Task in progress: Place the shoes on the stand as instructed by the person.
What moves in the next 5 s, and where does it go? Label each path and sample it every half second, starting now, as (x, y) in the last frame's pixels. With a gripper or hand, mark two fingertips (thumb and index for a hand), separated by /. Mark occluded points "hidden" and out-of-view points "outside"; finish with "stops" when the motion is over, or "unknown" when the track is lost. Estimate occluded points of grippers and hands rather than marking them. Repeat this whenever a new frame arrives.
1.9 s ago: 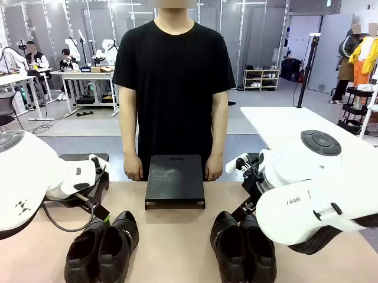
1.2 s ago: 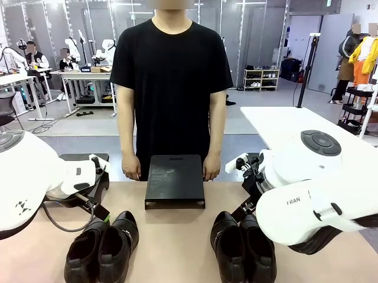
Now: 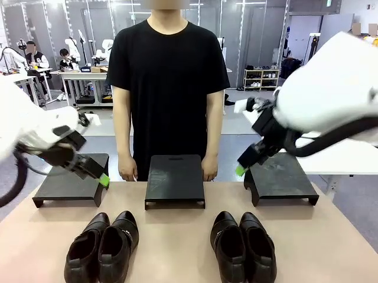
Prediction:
hand on the left: (136, 177)/(132, 181) (139, 178)/(136, 182) (144, 178)/(140, 182) (149, 178)/(145, 181) (151, 178)/(148, 182) (150, 178)/(147, 183) (142, 179)/(138, 185) (149, 180)/(145, 186) (151, 179)/(148, 183) (161, 173)/(158, 178) (165, 170)/(161, 176)
hand on the right: (203, 177)/(206, 181) (204, 177)/(207, 181) (208, 165)/(209, 170) (212, 147)/(213, 153) (228, 134)/(234, 141) (245, 127)/(257, 135) (235, 131)/(248, 143) (236, 129)/(249, 139) (240, 127)/(252, 139) (244, 128)/(254, 139) (246, 129)/(255, 140)
robot's left gripper: (107, 183)/(88, 177) (48, 167)/(43, 168) outside outside outside stops
robot's right gripper: (257, 165)/(238, 174) (296, 152)/(286, 143) outside outside outside outside outside outside outside (359, 153)/(349, 130) (299, 184)/(273, 172)

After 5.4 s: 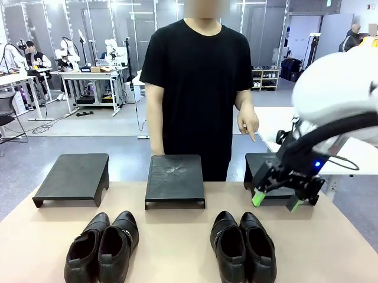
pair of black leather shoes: (243, 249) (243, 249) (243, 249) (243, 249) (243, 249) (243, 249) (242, 248) (243, 226) (245, 208) (254, 193) (267, 174)
hand on the left: (164, 170)/(161, 176) (151, 175)/(147, 180) (148, 177)/(145, 181) stops
hand on the right: (246, 130)/(255, 141) (245, 129)/(255, 139) (244, 128)/(254, 138) (243, 127)/(253, 137) (243, 127)/(253, 137) (242, 126)/(252, 137) (241, 126)/(250, 136) (239, 125)/(249, 135) (236, 124)/(246, 134) stops
robot's right gripper: (288, 210)/(256, 203) (273, 230)/(240, 226) (268, 243)/(235, 242) (265, 248)/(233, 248) (248, 256)/(241, 256) (244, 261)/(243, 261) (245, 259)/(242, 259) (245, 235)/(242, 235) (251, 209)/(248, 209) (252, 213)/(248, 213) (262, 195)/(259, 195)

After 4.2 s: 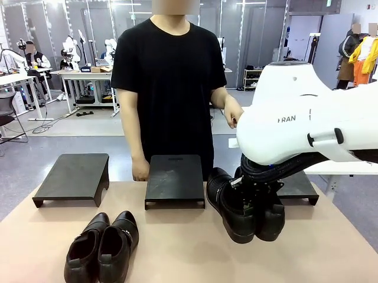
pair of black leather shoes: (246, 205) (259, 185) (272, 166) (282, 150) (281, 151) (281, 157) (281, 160) (280, 162) (278, 164) stops
hand on the right: (235, 123)/(245, 134) (234, 123)/(244, 133) (234, 123)/(243, 133) (232, 123)/(242, 133) (228, 124)/(240, 133) (229, 125)/(241, 133) (230, 125)/(241, 134) (231, 125)/(242, 133) (232, 125)/(243, 134) (231, 129)/(240, 139) (218, 166)/(223, 168)
robot's right gripper: (251, 210)/(248, 211) (252, 213)/(249, 214) (274, 177)/(271, 177) (285, 153)/(282, 153) (284, 153)/(281, 154) (285, 161)/(283, 161) (285, 164)/(283, 164) (284, 167)/(281, 167) (281, 169)/(278, 169) (288, 168)/(272, 168) (289, 164)/(271, 164)

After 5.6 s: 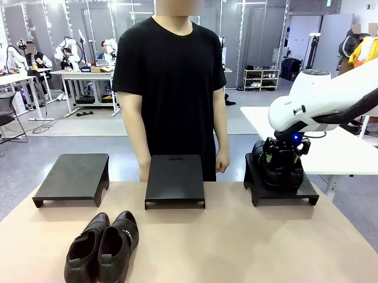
hand on the left: (153, 179)/(149, 183) (151, 179)/(147, 184) (150, 179)/(146, 183) (150, 178)/(146, 183) (150, 178)/(146, 182) (152, 171)/(148, 176) (158, 161)/(152, 168) (153, 155)/(153, 164) (145, 149)/(151, 160) stops
hand on the right: (217, 170)/(221, 172) (218, 169)/(222, 171) (218, 170)/(222, 172) (219, 171)/(222, 173) (219, 172)/(223, 174) (221, 175)/(225, 179) (220, 175)/(224, 179) (214, 174)/(218, 178) (206, 173)/(210, 177) (204, 172)/(208, 175) (203, 170)/(207, 174)
robot's right gripper: (292, 162)/(269, 161) (292, 162)/(269, 161) (292, 162)/(269, 161) (307, 148)/(281, 144) (359, 162)/(334, 147) outside outside stops

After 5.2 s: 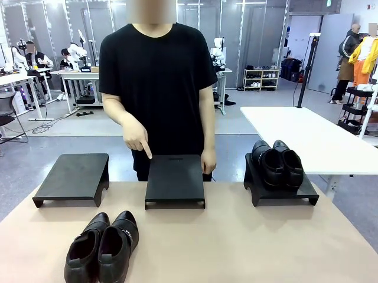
hand on the left: (144, 147)/(151, 159) (152, 142)/(158, 153) (155, 139)/(159, 152) (159, 134)/(161, 147) (163, 130)/(162, 143) (160, 133)/(159, 146) (154, 134)/(154, 147) (152, 134)/(152, 147) stops
hand on the right: (203, 170)/(206, 173) (209, 172)/(213, 175) (220, 169)/(223, 172) (224, 170)/(227, 173) (228, 171)/(232, 174) (222, 172)/(225, 175) (216, 173)/(219, 176) (213, 174)/(216, 176) stops
robot's left gripper: outside outside (34, 173)/(11, 167) (71, 207)/(41, 202) (88, 210)/(57, 208) (100, 218)/(66, 220) (106, 224)/(73, 229) (111, 234)/(78, 240) (115, 241)/(83, 246) (110, 250)/(88, 253) (103, 253)/(98, 253)

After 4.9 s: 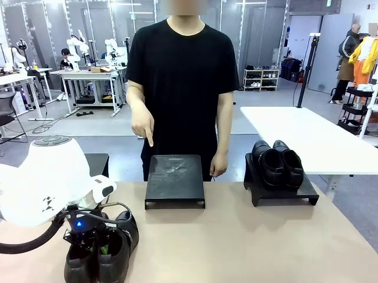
pair of black leather shoes: (102, 249) (101, 248) (97, 229) (87, 225) (87, 227) (96, 217) (123, 189) (150, 183) (166, 163) (172, 164) (173, 171)
hand on the left: (151, 133)/(152, 146) (151, 131)/(152, 144) (153, 130)/(157, 143) (155, 129)/(158, 142) (154, 129)/(157, 141) (153, 129)/(156, 141) (152, 129)/(155, 141) stops
robot's left gripper: (102, 253)/(98, 253) (101, 249)/(98, 249) (97, 229)/(94, 229) (87, 223)/(83, 223) (86, 228)/(83, 228) (95, 217)/(92, 217) (126, 185)/(123, 185) (152, 179)/(149, 179) (167, 164)/(165, 164) (173, 162)/(171, 162) (174, 168)/(172, 168)

